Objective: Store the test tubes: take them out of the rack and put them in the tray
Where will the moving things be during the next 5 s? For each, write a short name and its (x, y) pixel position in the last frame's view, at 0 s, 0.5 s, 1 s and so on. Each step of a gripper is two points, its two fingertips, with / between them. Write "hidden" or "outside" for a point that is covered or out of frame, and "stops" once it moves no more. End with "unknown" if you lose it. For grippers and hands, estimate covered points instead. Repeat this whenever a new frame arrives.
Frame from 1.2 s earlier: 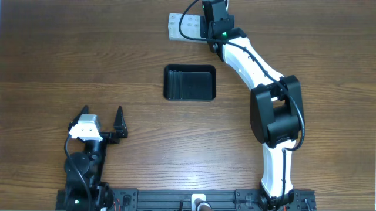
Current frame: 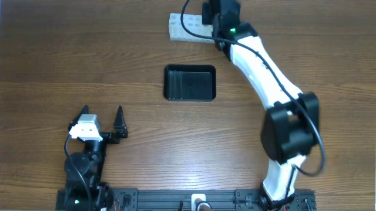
right gripper: (214, 16)/(218, 16) (210, 38)/(214, 38) (206, 60)/(210, 59) (202, 81)/(206, 80) (200, 82)/(210, 78) (232, 36)/(274, 36) (266, 77)/(307, 77) (261, 88)/(301, 88) (257, 99)/(294, 99) (254, 106)/(291, 106) (254, 106)/(291, 106)

